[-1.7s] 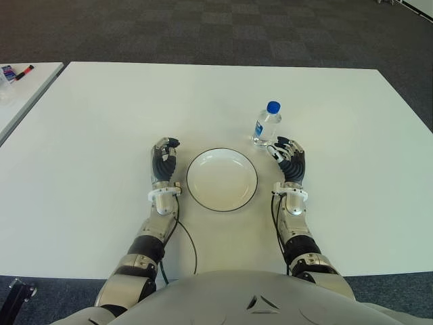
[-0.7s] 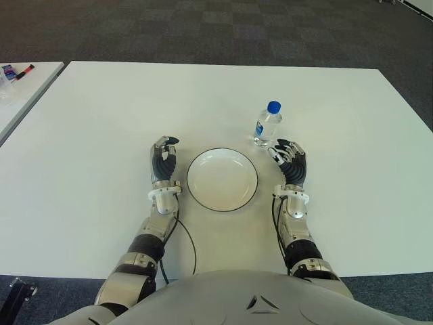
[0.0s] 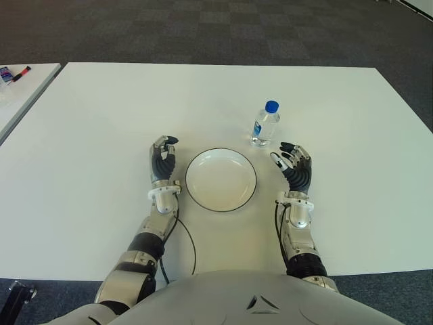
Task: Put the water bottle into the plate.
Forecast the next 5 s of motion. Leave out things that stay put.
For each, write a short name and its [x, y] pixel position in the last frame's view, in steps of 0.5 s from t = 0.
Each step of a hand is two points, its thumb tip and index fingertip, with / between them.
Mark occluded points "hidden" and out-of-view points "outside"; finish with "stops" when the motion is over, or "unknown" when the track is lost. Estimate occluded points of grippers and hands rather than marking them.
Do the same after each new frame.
right robot hand: [272, 154]/[281, 144] [272, 154]/[281, 143] [272, 153]/[281, 142] [267, 155]/[294, 139] [267, 154]/[294, 139] [266, 154]/[293, 140] [265, 153]/[291, 139] [264, 149]/[289, 134] [262, 143]/[287, 128] [262, 135]/[287, 120] [261, 129]/[286, 115]

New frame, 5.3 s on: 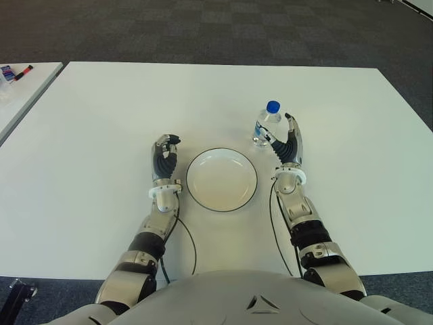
right robot hand: [260, 128]/[286, 114] [259, 125]/[285, 110] [258, 122]/[285, 106] [257, 119]/[284, 103] [255, 116]/[282, 101] [254, 116]/[280, 101] [252, 116]/[278, 101] [252, 116]/[277, 102] [251, 117]/[276, 103] stops

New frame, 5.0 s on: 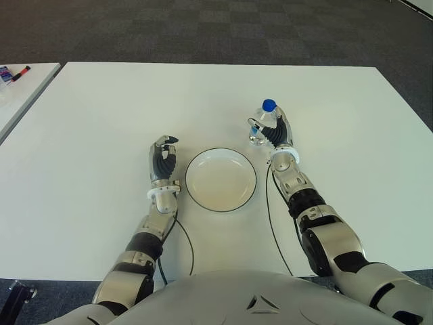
clear water bottle with blue cap: [263, 123] [261, 123] [260, 123] [260, 123] [260, 123] [260, 123] [260, 124] [257, 127] stops
right robot hand: [249, 120]/[274, 106] [248, 124]/[272, 110] [247, 125]/[272, 112] [247, 127]/[271, 113] [247, 127]/[271, 114] [247, 127]/[271, 114] [251, 125]/[273, 117] [249, 129]/[271, 119] stops

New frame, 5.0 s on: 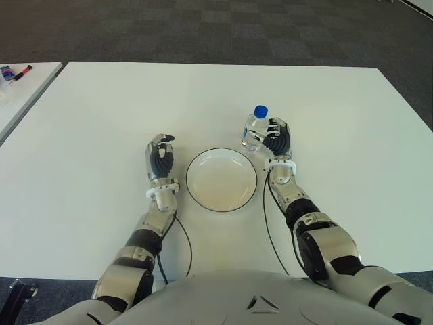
right robot hand: [248, 132]/[269, 121] [250, 130]/[269, 119] [252, 128]/[268, 117] [253, 126]/[270, 114] [254, 125]/[271, 113] [252, 125]/[267, 112] [253, 128]/[272, 111] [249, 130]/[268, 111] [247, 132]/[266, 113] stops

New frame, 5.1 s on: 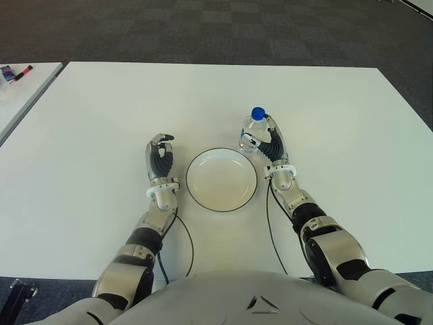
clear water bottle with blue cap: [252, 131] [251, 131] [249, 130] [247, 129] stops
right robot hand: [244, 135]/[264, 115] [240, 131]/[260, 112] [238, 129]/[259, 111] [236, 128]/[257, 111] [234, 126]/[255, 110] [235, 127]/[255, 112] [235, 129]/[255, 113] stops

